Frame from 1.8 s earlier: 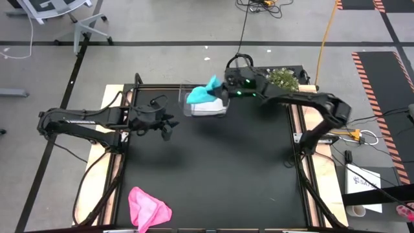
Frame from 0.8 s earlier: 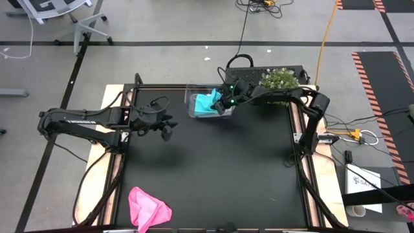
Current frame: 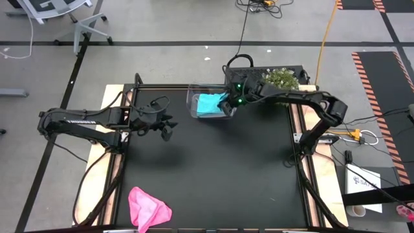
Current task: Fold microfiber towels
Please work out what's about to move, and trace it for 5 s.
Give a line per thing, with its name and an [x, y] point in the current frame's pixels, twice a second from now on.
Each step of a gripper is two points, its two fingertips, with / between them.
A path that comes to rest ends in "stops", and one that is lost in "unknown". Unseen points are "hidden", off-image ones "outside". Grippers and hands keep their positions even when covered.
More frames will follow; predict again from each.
robot's left gripper: [173, 117]/[178, 123] [173, 117]/[178, 123] [173, 117]/[178, 123] [172, 115]/[178, 121] [172, 114]/[177, 120] [172, 114]/[177, 120] [172, 114]/[177, 120] [171, 114]/[177, 120] [171, 114]/[177, 120] [171, 114]/[177, 120] [156, 139]/[161, 146]
robot's right gripper: [217, 106]/[219, 104] [226, 102]/[228, 100] [218, 108]/[220, 106] [218, 111]/[220, 109] [215, 118]/[216, 115] [210, 138]/[211, 136] [203, 121]/[204, 119] [201, 124]/[202, 122] [199, 135]/[199, 133] [196, 118]/[197, 115] [203, 113]/[203, 111]

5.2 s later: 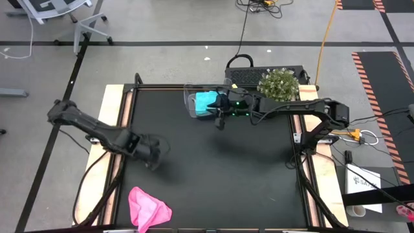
pink microfiber towel: [148, 210] [148, 210] [148, 210] [148, 210] [148, 210] [149, 211] [169, 181] [193, 147] [204, 138] stops
robot's left gripper: [149, 156]/[155, 162] [139, 184]/[144, 190] [133, 186]/[137, 194] [137, 187]/[136, 195] [139, 188]/[136, 197] [141, 191]/[138, 199] [153, 187]/[153, 188] [187, 140]/[187, 140] [198, 133]/[198, 133] [208, 130]/[208, 130] [208, 131]/[209, 131]
robot's right gripper: [206, 109]/[207, 107] [207, 113]/[207, 110] [205, 119]/[206, 116] [205, 119]/[206, 117] [205, 118]/[206, 116] [206, 119]/[206, 116] [206, 120]/[207, 117] [206, 131]/[206, 131] [211, 142]/[211, 142] [210, 148]/[210, 144] [207, 150]/[208, 144]

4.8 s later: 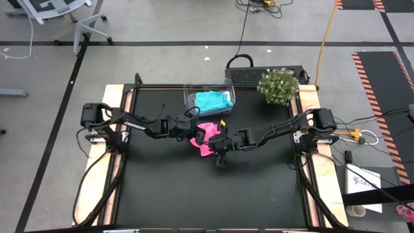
pink microfiber towel: [206, 138] [207, 136] [206, 128] [192, 113] [197, 116] [195, 116] [195, 116] [195, 116] [200, 121] [211, 134] [219, 125]
robot's left gripper: [208, 132]/[208, 132] [211, 131]/[211, 132] [204, 116]/[204, 116] [192, 103]/[192, 103] [194, 104]/[195, 104] [194, 103]/[194, 103] [194, 101]/[194, 102] [194, 102]/[194, 102] [195, 111]/[195, 111] [195, 132]/[195, 132] [188, 150]/[188, 151]
robot's right gripper: [209, 150]/[209, 145] [206, 154]/[208, 149] [216, 154]/[218, 149] [207, 141]/[209, 136] [203, 131]/[206, 126] [199, 129]/[202, 124] [200, 132]/[203, 127] [200, 125]/[203, 120] [210, 126]/[210, 125] [227, 117]/[227, 117] [229, 103]/[229, 103]

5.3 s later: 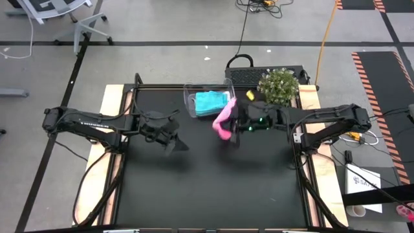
pink microfiber towel: [224, 120] [220, 117] [212, 118] [203, 123] [204, 120] [204, 118] [204, 116] [203, 115] [201, 116] [198, 119] [196, 123]
robot's left gripper: [188, 149]/[188, 150] [191, 139]/[191, 140] [196, 133]/[197, 138] [201, 137]/[203, 143] [194, 129]/[198, 135] [195, 130]/[199, 135] [197, 127]/[202, 132] [200, 127]/[205, 132] [198, 122]/[204, 127] [188, 116]/[194, 120] [189, 124]/[190, 124]
robot's right gripper: [217, 123]/[217, 123] [217, 109]/[217, 109] [213, 103]/[213, 103] [205, 105]/[205, 105] [204, 107]/[204, 107] [205, 100]/[205, 100] [204, 96]/[204, 96] [201, 100]/[201, 100] [200, 103]/[200, 103] [200, 107]/[200, 107] [200, 109]/[200, 109]

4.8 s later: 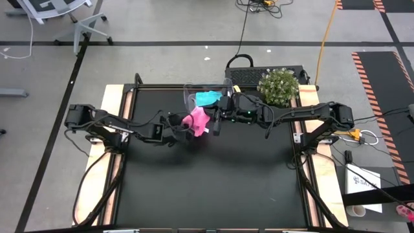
pink microfiber towel: [196, 121] [196, 125] [195, 129] [199, 135] [200, 155] [201, 174] [204, 180] [207, 172] [210, 167] stops
robot's left gripper: [185, 119]/[190, 122] [187, 123]/[188, 123] [180, 135]/[180, 135] [177, 148]/[177, 148] [177, 149]/[177, 149] [172, 170]/[172, 170] [179, 167]/[179, 167] [182, 151]/[183, 152] [185, 135]/[188, 138] [187, 151]/[189, 156] [195, 168]/[196, 172]
robot's right gripper: [200, 108]/[200, 108] [201, 111]/[201, 111] [209, 108]/[209, 108] [220, 117]/[220, 117] [220, 140]/[220, 140] [230, 174]/[230, 174] [230, 166]/[230, 166] [234, 156]/[234, 156] [232, 145]/[234, 143] [231, 138]/[233, 135] [231, 150]/[231, 149]

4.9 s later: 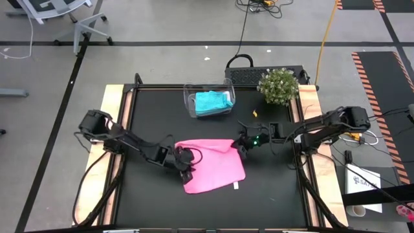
pink microfiber towel: [211, 165] [211, 166] [211, 164] [210, 164] [207, 165] [205, 166] [205, 168] [206, 171] stops
robot's left gripper: [193, 166]/[195, 170] [195, 169]/[197, 174] [194, 169]/[196, 174] [194, 170]/[195, 174] [186, 167]/[188, 172] [175, 155]/[179, 158] [173, 152]/[177, 155] [173, 153]/[177, 156] [174, 149]/[177, 153] [174, 143]/[178, 147] [174, 145]/[178, 148]
robot's right gripper: [231, 146]/[231, 145] [227, 154]/[227, 154] [221, 141]/[221, 141] [222, 125]/[222, 125] [226, 147]/[226, 147] [227, 154]/[227, 154] [226, 166]/[226, 166] [228, 171]/[228, 171] [230, 151]/[230, 151] [230, 145]/[230, 145] [230, 143]/[230, 143]

